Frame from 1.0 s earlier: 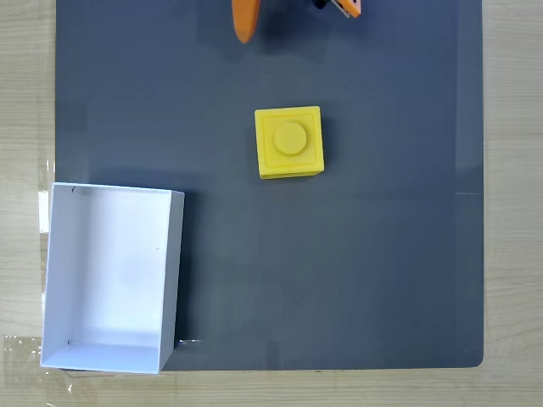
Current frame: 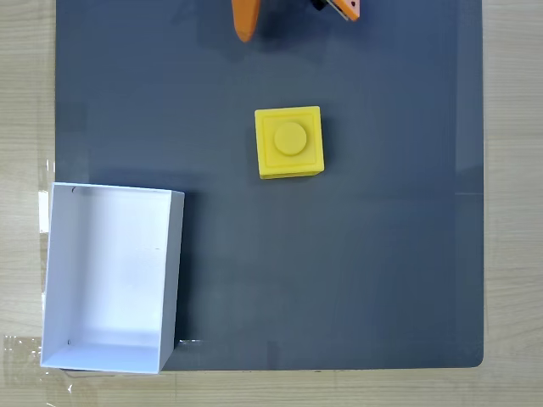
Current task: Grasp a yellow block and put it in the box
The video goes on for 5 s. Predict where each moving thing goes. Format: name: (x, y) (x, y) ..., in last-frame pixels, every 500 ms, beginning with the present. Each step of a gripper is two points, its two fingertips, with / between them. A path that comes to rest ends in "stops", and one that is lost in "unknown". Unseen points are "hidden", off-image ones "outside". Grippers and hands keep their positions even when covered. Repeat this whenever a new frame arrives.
yellow block: (289, 142) (289, 142) (289, 142) (289, 142) (289, 142) (292, 175) (182, 273) (89, 307) (100, 282) stops
gripper: (254, 46)/(257, 46) (285, 62)/(288, 61) (287, 78)/(330, 60) (288, 101)/(351, 63) (288, 123)/(345, 90) (288, 136)/(328, 113) (206, 277)/(272, 266) (88, 278)/(146, 280) (118, 261)/(167, 262) (119, 260)/(195, 261) (173, 224)/(221, 225)

